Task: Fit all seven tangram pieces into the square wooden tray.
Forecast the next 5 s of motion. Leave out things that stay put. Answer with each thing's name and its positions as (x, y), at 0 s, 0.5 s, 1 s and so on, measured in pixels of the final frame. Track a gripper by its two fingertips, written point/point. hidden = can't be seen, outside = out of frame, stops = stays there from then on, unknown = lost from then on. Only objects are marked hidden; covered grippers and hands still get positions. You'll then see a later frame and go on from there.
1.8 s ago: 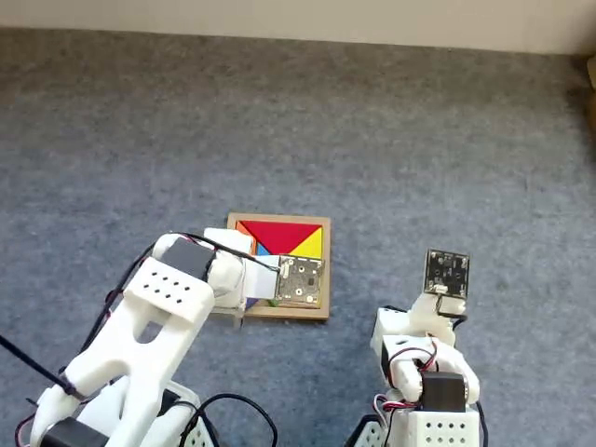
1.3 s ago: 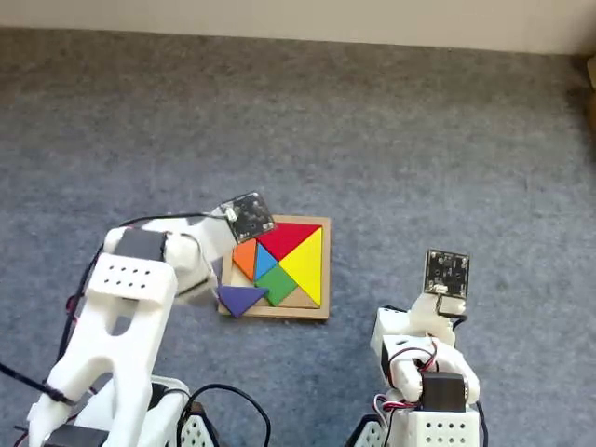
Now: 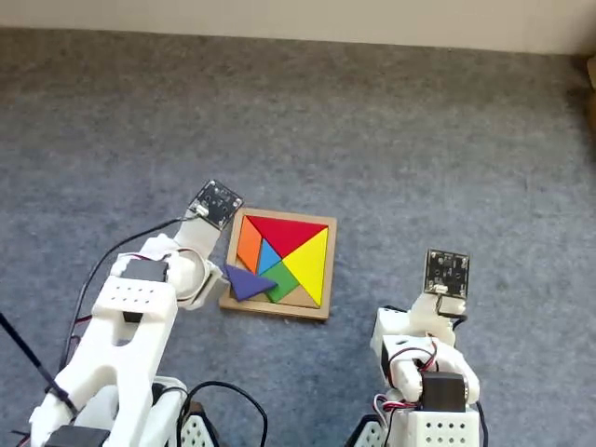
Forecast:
left gripper: (201, 269)/(229, 283) (201, 255)/(231, 267) (230, 246)/(260, 259) (247, 254)/(274, 268) (249, 259)/(276, 274) (212, 250)/(242, 261) (195, 260)/(226, 270) (192, 260)/(224, 270) (191, 256)/(223, 265) (189, 251)/(223, 260) (182, 249)/(220, 257)

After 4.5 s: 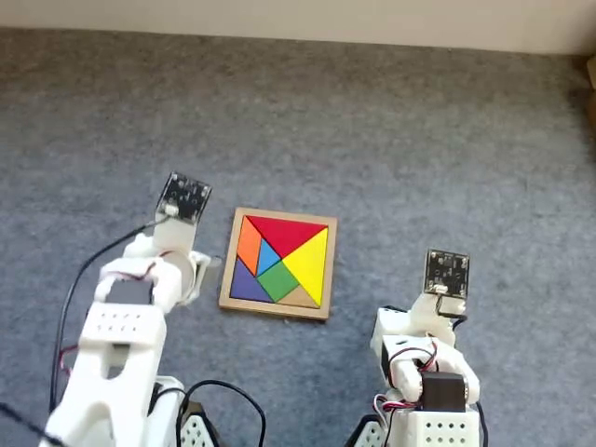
left gripper: (189, 251)/(223, 260) (182, 249)/(220, 257) (175, 247)/(217, 254) (173, 247)/(217, 253) (174, 249)/(217, 256) (175, 264)/(217, 274) (177, 288)/(218, 300) (179, 306)/(219, 320) stops

